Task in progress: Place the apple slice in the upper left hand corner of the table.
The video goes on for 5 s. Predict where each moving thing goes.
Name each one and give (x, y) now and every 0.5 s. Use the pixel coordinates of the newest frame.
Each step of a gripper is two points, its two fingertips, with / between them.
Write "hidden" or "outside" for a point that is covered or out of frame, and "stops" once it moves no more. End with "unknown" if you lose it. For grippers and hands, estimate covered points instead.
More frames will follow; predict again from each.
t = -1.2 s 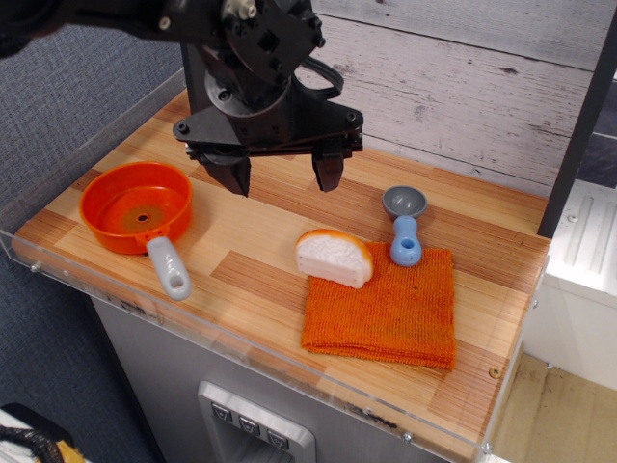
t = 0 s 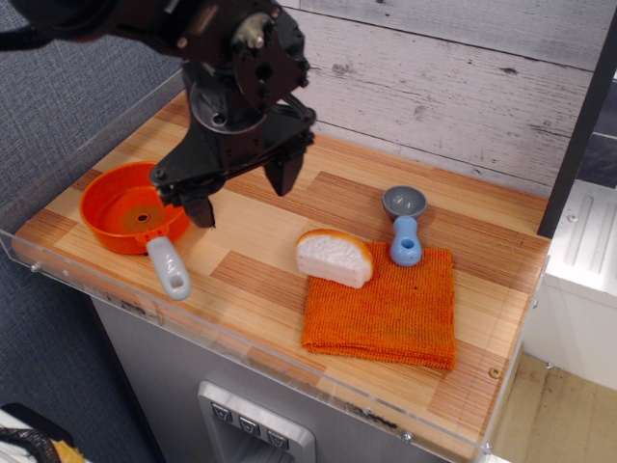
white and orange apple slice: (334, 258) (334, 258) (334, 258) (335, 258) (337, 258) (320, 233) (283, 178) (258, 132) (258, 124) (266, 136) (270, 142)
black robot gripper: (207, 227)/(282, 195) (223, 256)/(275, 204) (282, 276)/(320, 222) (321, 287)/(356, 239) (333, 290)/(365, 251) (313, 268)/(351, 229) (276, 213)/(316, 174) (252, 163)/(288, 128) (255, 150)/(287, 122) (259, 164)/(295, 132) (263, 173)/(301, 139)

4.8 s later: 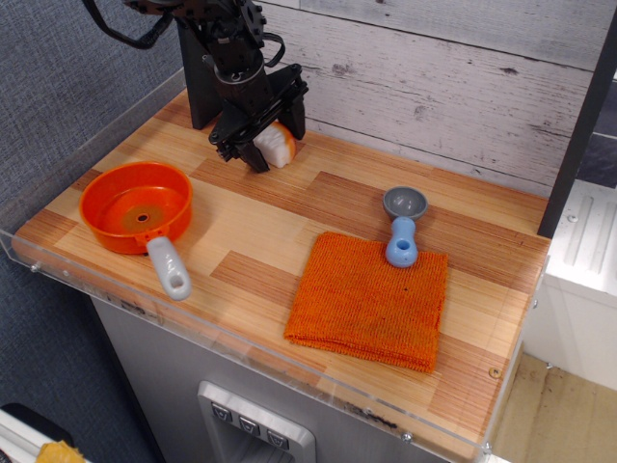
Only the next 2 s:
black robot gripper: (262, 172)/(299, 139) (261, 171)/(302, 136) (252, 153)/(300, 119) (249, 129)/(301, 94) (246, 105)/(302, 68)

